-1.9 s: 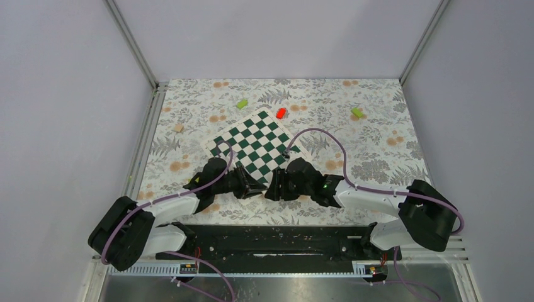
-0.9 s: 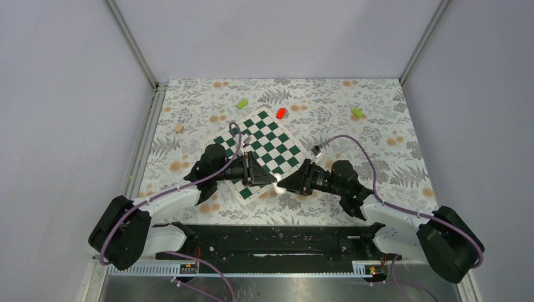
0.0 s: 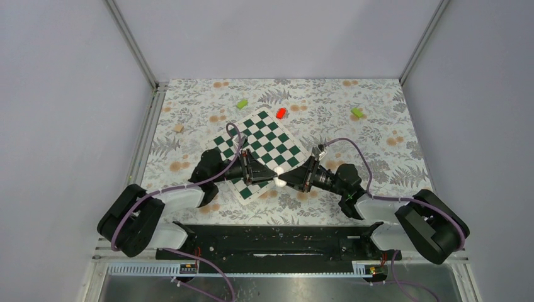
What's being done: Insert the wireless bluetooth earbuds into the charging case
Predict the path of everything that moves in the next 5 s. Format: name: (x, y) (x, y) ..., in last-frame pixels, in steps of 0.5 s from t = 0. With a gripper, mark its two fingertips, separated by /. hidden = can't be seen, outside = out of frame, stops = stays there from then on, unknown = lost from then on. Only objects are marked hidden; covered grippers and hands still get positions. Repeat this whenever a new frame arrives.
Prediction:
white charging case: (279, 177) (279, 177) (279, 178) (279, 182) (280, 184) (281, 189) (281, 191) (281, 192) (279, 191) stops
robot's left gripper: (277, 176)/(277, 175) (276, 176)/(276, 174) (276, 177)/(276, 175) (275, 180)/(276, 179) (277, 182)/(279, 181) (278, 188)/(281, 187) (278, 188)/(280, 188) (278, 189)/(281, 189) (278, 189)/(281, 188) (273, 187)/(276, 186) (273, 187)/(276, 186)
robot's right gripper: (279, 177)/(279, 178) (279, 173)/(279, 179) (281, 173)/(282, 178) (288, 171)/(294, 178) (343, 177)/(351, 183) (345, 185)/(355, 192) (346, 180)/(352, 185) (347, 178)/(350, 180) (322, 166)/(325, 168) (309, 182)/(312, 183) (306, 182)/(310, 184)

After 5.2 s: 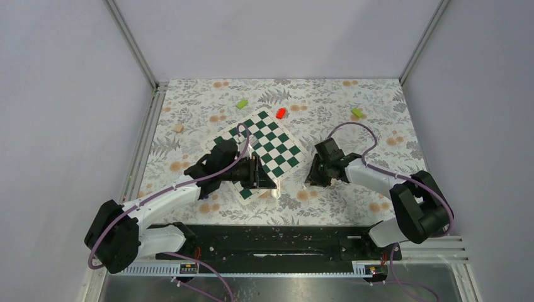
white charging case: (276, 189) (276, 190) (276, 190) (276, 190) (276, 188) (274, 180) (270, 177) (273, 176) stops
white earbud: hidden hidden hidden hidden hidden hidden hidden (296, 173) (280, 175) (277, 173) (275, 173)
robot's left gripper: (273, 187)/(276, 186) (273, 187)/(276, 187) (273, 188)/(276, 187) (273, 188)/(276, 187) (273, 188)/(276, 188) (269, 179)/(272, 181) (267, 179)/(269, 183) (270, 176)/(272, 179) stops
robot's right gripper: (306, 181)/(311, 183) (305, 180)/(312, 181) (303, 184)/(309, 183) (304, 185)/(308, 184) (305, 184)/(305, 184) (311, 169)/(311, 169) (314, 169)/(314, 169) (298, 170)/(298, 170) (283, 171)/(283, 171) (279, 167)/(279, 167) (278, 167)/(278, 167)

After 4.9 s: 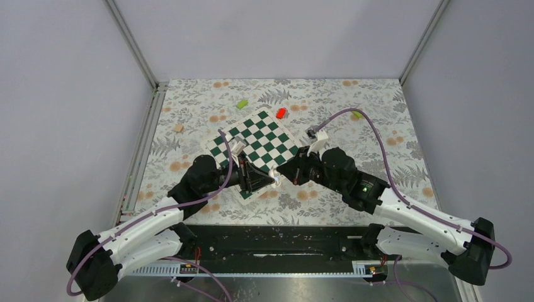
white charging case: (275, 178) (275, 177) (275, 177) (275, 177) (275, 177) (276, 178) (278, 178) (283, 179) (284, 177) stops
white earbud: (275, 173) (276, 173) (276, 173) (276, 174) (275, 174) hidden (280, 175) (284, 177) (286, 175) hidden hidden
robot's left gripper: (272, 176)/(274, 179) (273, 176)/(275, 178) (272, 177)/(274, 179) (272, 176)/(274, 179) (272, 176)/(274, 178) (272, 176)/(274, 179) (274, 176)/(276, 178) (279, 178)/(281, 180) (281, 177)/(282, 178) stops
robot's right gripper: (278, 167)/(278, 167) (280, 168)/(280, 168) (279, 170)/(279, 170) (279, 172)/(279, 172) (278, 170)/(278, 170) (275, 173)/(283, 171) (282, 165)/(298, 161) (287, 170)/(292, 171) (286, 165)/(282, 168) (289, 169)/(287, 170) (288, 173)/(288, 174)

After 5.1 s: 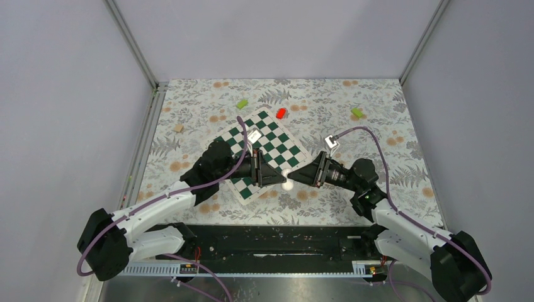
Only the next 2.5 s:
white charging case: (287, 179) (287, 180) (287, 182) (298, 170) (319, 151) (329, 144)
robot's left gripper: (284, 176)/(286, 178) (283, 175)/(288, 179) (280, 171)/(289, 177) (267, 158)/(278, 165) (259, 161)/(271, 169) (256, 165)/(269, 172)
robot's right gripper: (288, 175)/(288, 175) (287, 176)/(288, 176) (288, 178)/(288, 178) (294, 165)/(297, 166) (327, 149)/(331, 152) (328, 122)/(344, 134)

